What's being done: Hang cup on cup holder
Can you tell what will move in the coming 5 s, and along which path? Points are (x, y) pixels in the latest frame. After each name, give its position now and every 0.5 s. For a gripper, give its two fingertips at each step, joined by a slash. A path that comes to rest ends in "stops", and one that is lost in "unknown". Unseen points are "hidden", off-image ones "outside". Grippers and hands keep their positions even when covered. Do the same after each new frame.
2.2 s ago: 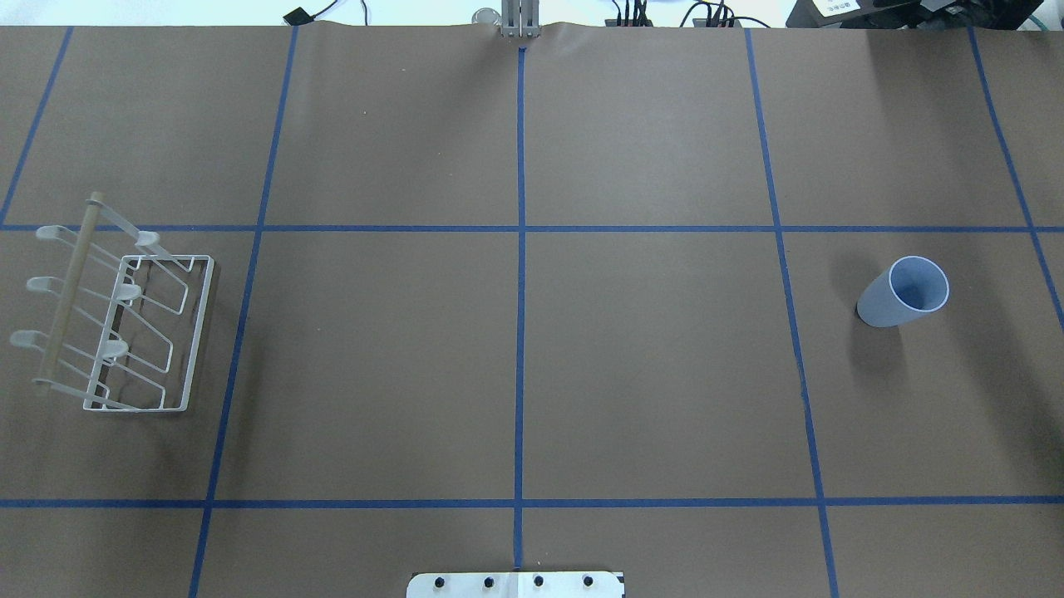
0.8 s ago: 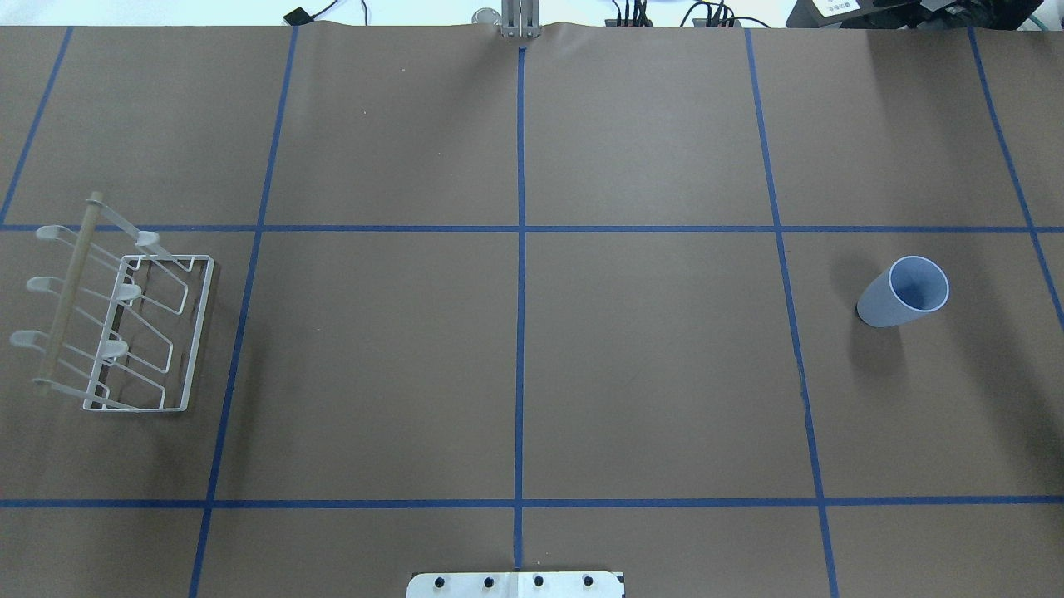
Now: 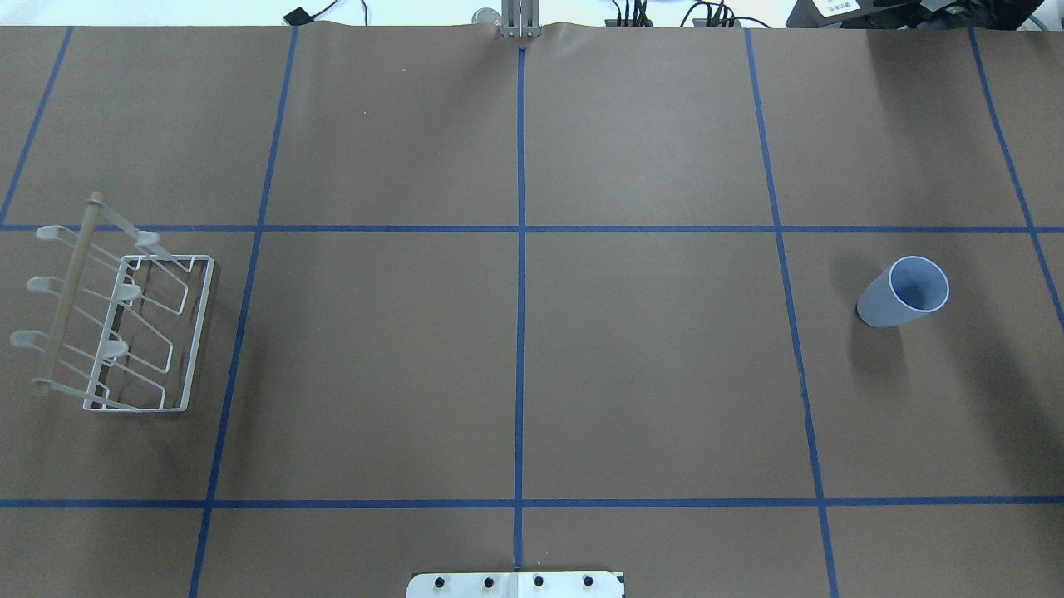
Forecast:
light blue cup: (903, 292) (903, 292) (903, 292) (903, 292) (903, 292) (903, 292) (895, 289) (864, 274) (812, 233) (756, 187) (696, 203)
robot's right gripper: outside (969, 227)/(1025, 214) (926, 247)/(978, 234) (913, 253)/(962, 242) (903, 271)/(952, 259) (897, 286)/(943, 273) (911, 287)/(924, 283) (893, 273)/(895, 272) (826, 219)/(828, 219) (783, 192)/(785, 192) (722, 204)/(723, 205)

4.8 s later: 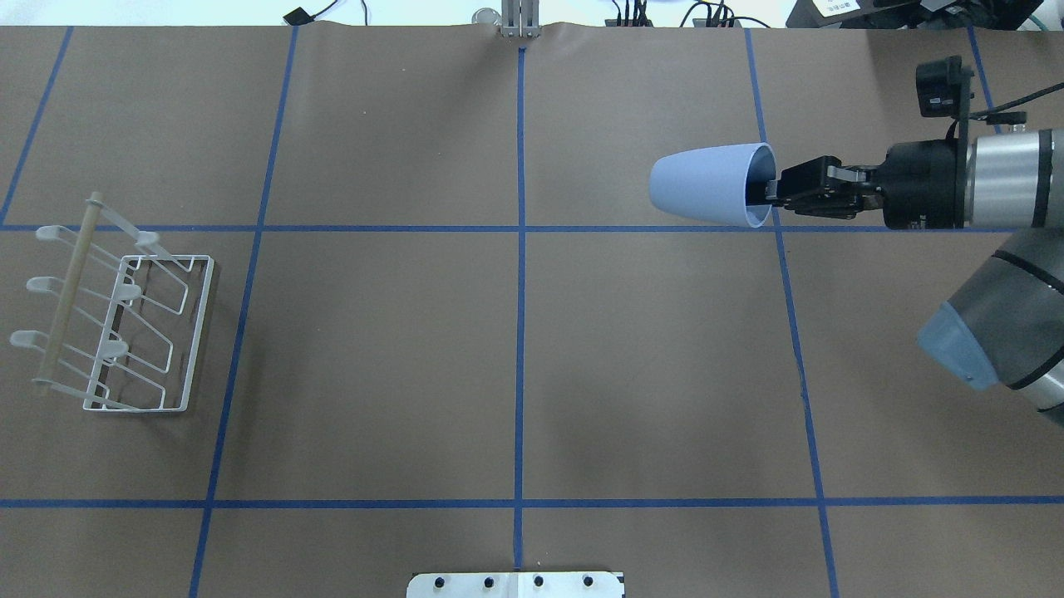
light blue cup: (713, 184) (670, 232) (639, 281) (615, 305) (590, 303) (574, 297) (565, 294) (560, 303) (558, 305) (553, 300) (547, 295)
robot's left gripper: outside outside (90, 96)/(80, 55) (258, 147)/(243, 80) (380, 220)/(374, 149) (429, 265)/(433, 192) (485, 312)/(500, 240) (496, 327)/(514, 257) (507, 326)/(524, 267) (510, 326)/(525, 275) (502, 332)/(517, 282)
robot's right gripper: (742, 195)/(743, 196) (696, 234)/(696, 235) (659, 296)/(659, 296) (633, 310)/(632, 311) (603, 311)/(602, 311) (592, 304)/(591, 304) (586, 302)/(586, 303) (581, 312)/(580, 312) (580, 313)/(580, 313) (581, 285)/(569, 298) (605, 272)/(590, 289)

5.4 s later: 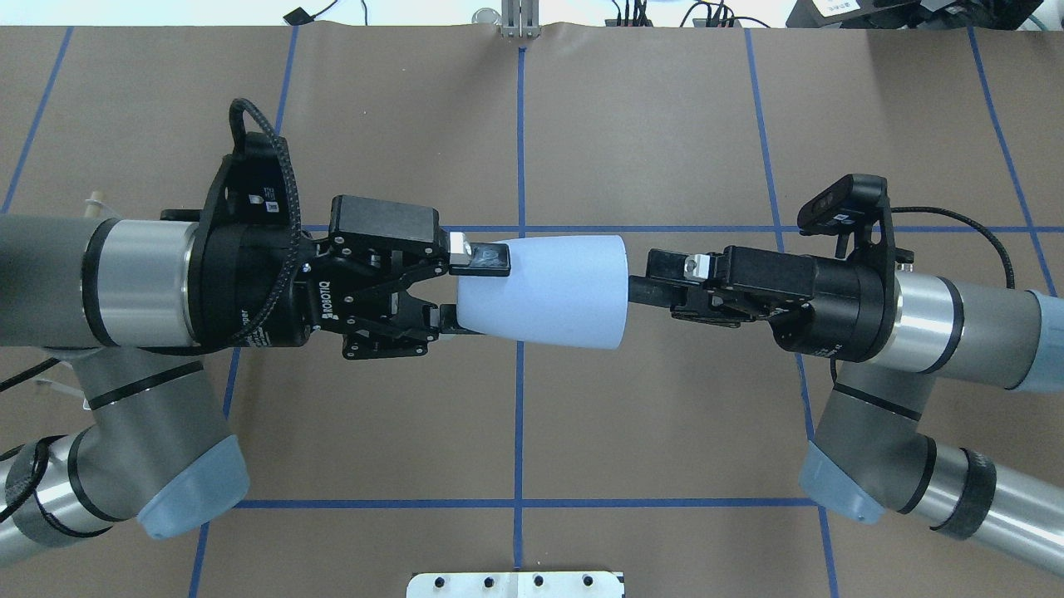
light blue cup: (544, 291) (502, 222) (399, 144) (293, 115) (205, 115) (134, 125) (105, 152) (118, 185) (129, 205) (134, 216) (139, 228)
robot's left gripper: (492, 318)/(506, 267) (460, 260)/(473, 205) (352, 154)/(374, 100) (225, 125)/(251, 86) (143, 111)/(184, 87) (78, 111)/(132, 107) (33, 129)/(95, 139) (65, 163)/(125, 176) (77, 180)/(135, 194) (82, 189)/(140, 203) (91, 201)/(148, 215)
robot's right gripper: (643, 265)/(625, 285) (695, 233)/(680, 258) (773, 126)/(794, 151) (866, 101)/(914, 113) (942, 137)/(1002, 128) (988, 182)/(1053, 172) (1010, 215)/outside (1015, 222)/outside stops

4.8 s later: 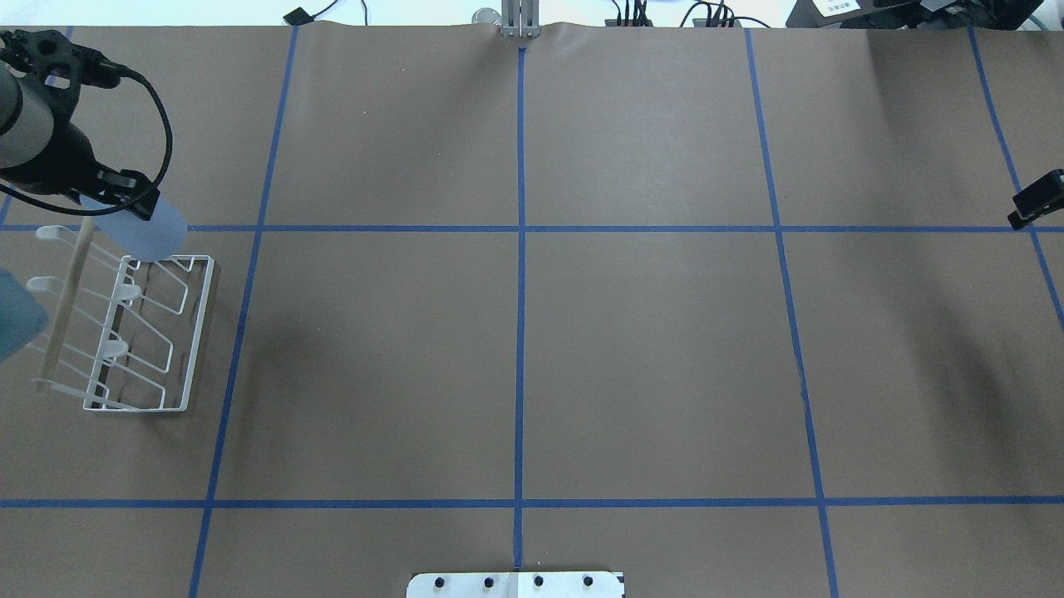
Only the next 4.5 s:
light blue cup: (136, 223) (144, 236) (155, 250) (173, 264) stops
robot's left gripper: (88, 197)/(145, 211) (97, 210)/(152, 223) (82, 211)/(154, 231) (56, 190)/(132, 215) outside outside outside outside stops
robot's right gripper: (1015, 223)/outside (1015, 224)/outside (1017, 227)/outside (1020, 226)/outside outside outside outside outside stops

